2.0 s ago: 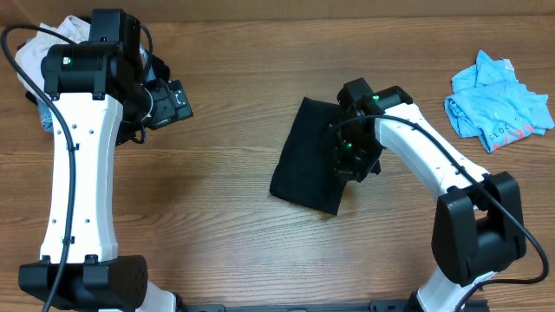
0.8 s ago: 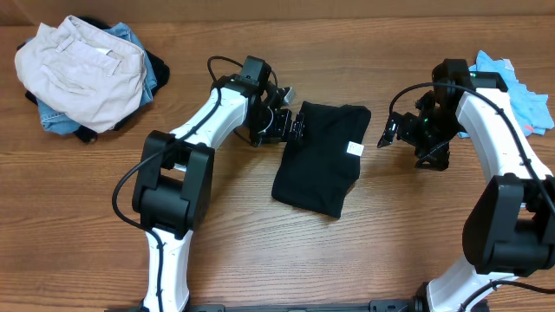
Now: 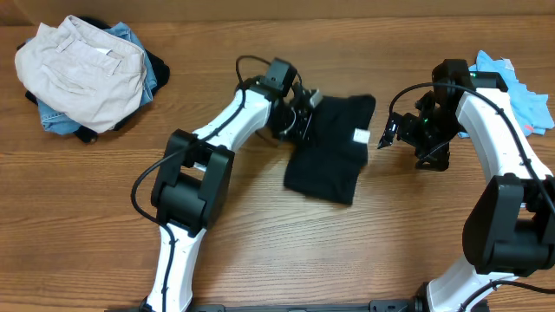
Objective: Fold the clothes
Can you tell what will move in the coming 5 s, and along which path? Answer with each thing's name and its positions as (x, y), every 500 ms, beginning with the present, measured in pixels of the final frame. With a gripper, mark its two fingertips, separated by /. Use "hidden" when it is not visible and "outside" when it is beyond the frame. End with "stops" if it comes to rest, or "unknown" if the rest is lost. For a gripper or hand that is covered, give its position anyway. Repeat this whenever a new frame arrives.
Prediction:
black folded garment: (330, 148) (247, 114) (164, 81) (82, 47) stops
robot's left gripper: (317, 141)/(318, 141) (207, 24)/(209, 24) (40, 16)/(42, 15) (63, 75)/(86, 49) (26, 85)/(47, 51) (58, 59)/(59, 58) (59, 21)/(60, 20) (101, 46)/(106, 42) (18, 37)/(81, 23) (132, 259)/outside (111, 242)/(191, 275)
robot's right gripper: (379, 147)/(415, 166) (379, 149)/(415, 168) (379, 151)/(416, 170) (379, 155)/(416, 174) (379, 155)/(416, 174) (378, 157)/(415, 177) (378, 155)/(415, 175) (376, 154)/(413, 174) (401, 147)/(442, 166) (435, 239)/(484, 250) (441, 226)/(491, 237)

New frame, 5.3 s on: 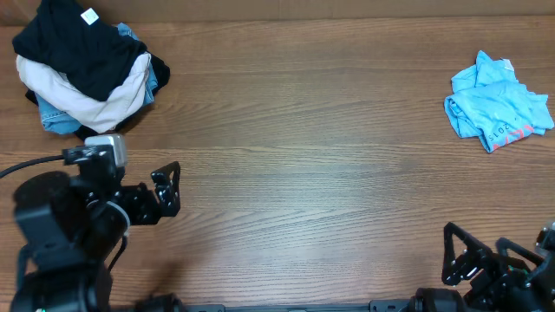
robot's left gripper: (124, 168)/(175, 164) (135, 176)/(180, 167) (145, 180)/(186, 168) (146, 181)/(185, 168) (145, 181)/(185, 168) (145, 181)/(185, 168) (145, 181)/(185, 168) (145, 181)/(185, 168) (145, 181)/(185, 168) (150, 174)/(190, 164) (186, 185)/(226, 201)
robot's right gripper: (447, 226)/(498, 240) (455, 224)/(509, 241) (455, 224)/(509, 241) (455, 224)/(509, 241) (456, 226)/(510, 243) (450, 190)/(499, 201) (402, 174)/(445, 168) (406, 170)/(449, 169) (406, 173)/(449, 176) stops

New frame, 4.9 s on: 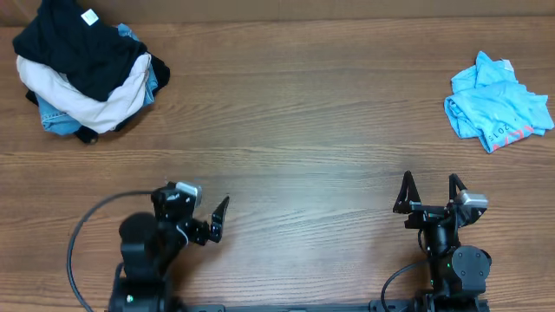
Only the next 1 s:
robot's left gripper: (186, 181)/(226, 197) (181, 181)/(224, 199) (169, 178)/(215, 194)

